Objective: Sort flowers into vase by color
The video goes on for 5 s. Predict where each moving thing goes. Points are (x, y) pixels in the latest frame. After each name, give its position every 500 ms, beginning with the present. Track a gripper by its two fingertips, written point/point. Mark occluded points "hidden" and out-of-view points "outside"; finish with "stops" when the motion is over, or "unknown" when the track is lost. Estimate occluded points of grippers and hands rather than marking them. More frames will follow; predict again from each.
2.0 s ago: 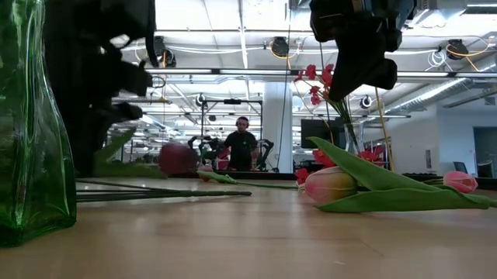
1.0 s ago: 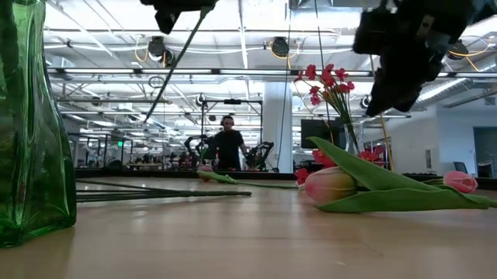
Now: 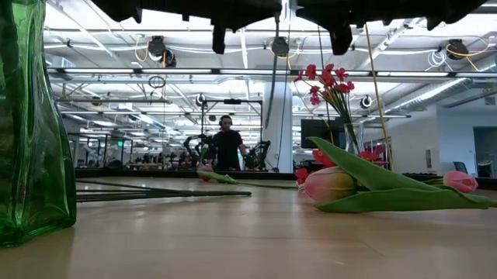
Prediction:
red tulip: (276, 50) (280, 50) (279, 52) (285, 49) (320, 36) (364, 42) (363, 50) (354, 58) (355, 60) (357, 62) (352, 91)
robot's left gripper: (280, 6)/(281, 5) (284, 7)/(285, 6) (285, 8)/(285, 7) (285, 7)/(287, 2) outside outside outside outside stops
robot's right gripper: (296, 4)/(295, 13) outside/(280, 8) outside/(268, 2) outside (313, 14)/(313, 14) (362, 31)/(362, 31) (351, 38)/(351, 38) (344, 49)/(345, 49) (348, 34)/(348, 34) (349, 47)/(349, 47) (342, 81)/(342, 81)

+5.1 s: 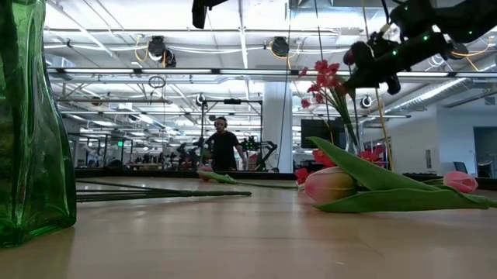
red tulip: (351, 97) (351, 101) (350, 105) (344, 107) stops
clear glass vase: (356, 153) (361, 153) (366, 153) stops
red flower bunch: (332, 99) (340, 97) (347, 94) stops
robot's left gripper: outside outside outside outside outside outside outside outside (147, 2)/outside outside outside
robot's right gripper: (343, 87)/(343, 87) (341, 106)/(342, 107) (346, 90)/(353, 95) (364, 80)/(373, 85) (383, 77)/(392, 87) (403, 78)/(410, 89) (377, 63)/(377, 64) (403, 69)/(403, 69) (417, 31)/(417, 31) (404, 85)/(404, 86) (416, 147)/(416, 157)

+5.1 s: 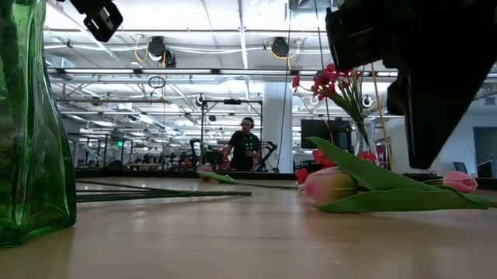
pink and yellow tulip: (388, 188) (387, 192) (342, 85) hidden hidden hidden hidden (90, 56) (105, 61) (120, 65) (123, 72)
green glass vase: (27, 136) (27, 136) (27, 136) (27, 136) (27, 136) (27, 136) (47, 134) (72, 133) (87, 132) (102, 130) (105, 130)
robot's right gripper: (418, 157)/(415, 167) (429, 230)/(417, 228) (334, 90)/(334, 90) outside outside outside outside outside outside outside outside

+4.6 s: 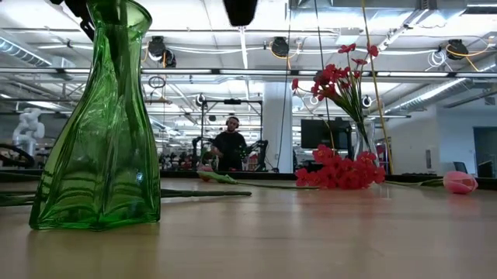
pink and yellow tulip: (123, 66) (123, 73) (124, 81) stops
pink flower bunch: (109, 191) (109, 191) (109, 191) (109, 191) (109, 191) (111, 192) (119, 185) (186, 178) (210, 183) (210, 190) (210, 190)
robot's right gripper: outside outside (251, 71)/(250, 82) (222, 128)/(221, 131) (224, 155)/(220, 153) (222, 203)/(218, 200) (248, 214)/(248, 214) (377, 196)/(377, 196) outside (416, 172)/(408, 181) (228, 117)/(239, 133)

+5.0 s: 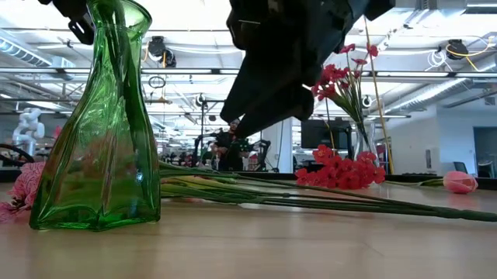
pink flower bunch: (210, 190) (210, 190) (209, 191) (224, 190) (263, 186) (297, 158) (315, 57) (343, 37) (332, 9) (195, 5) (132, 20)
robot's left gripper: outside outside outside outside (110, 1)/outside (108, 1)/outside outside (112, 2)/outside (116, 6)/outside (116, 6)/outside (111, 5)/outside
robot's right gripper: (228, 117)/(239, 133) (238, 163)/(249, 167) (244, 175)/(254, 178) (247, 208)/(259, 205) (280, 213)/(281, 212) (377, 169)/(377, 169) (354, 49)/(354, 49) (347, 48)/(347, 49) outside outside outside

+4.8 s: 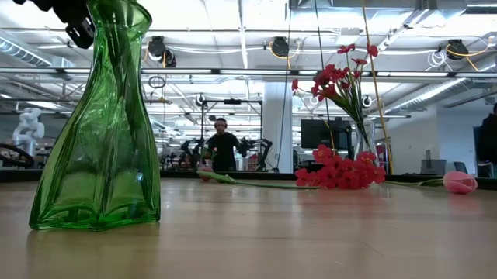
pink and yellow tulip: (124, 81) (123, 83) (116, 84) (109, 84) stops
pink flower bunch: (136, 12) (125, 33) (109, 59) (96, 81) (95, 89) stops
green glass vase: (105, 130) (107, 130) (102, 130) (91, 131) stops
robot's left gripper: (115, 6)/outside (109, 11)/outside (109, 10)/outside (109, 10)/outside (110, 11)/outside (110, 11)/outside (109, 11)/outside (109, 12)/outside (109, 13)/outside (114, 18)/(108, 5) (115, 30)/(109, 19)
robot's right gripper: outside outside outside outside outside outside (288, 41)/(294, 51) (374, 84)/(378, 88) (404, 101)/(405, 101) (392, 114)/(390, 114) (381, 136)/(378, 135)

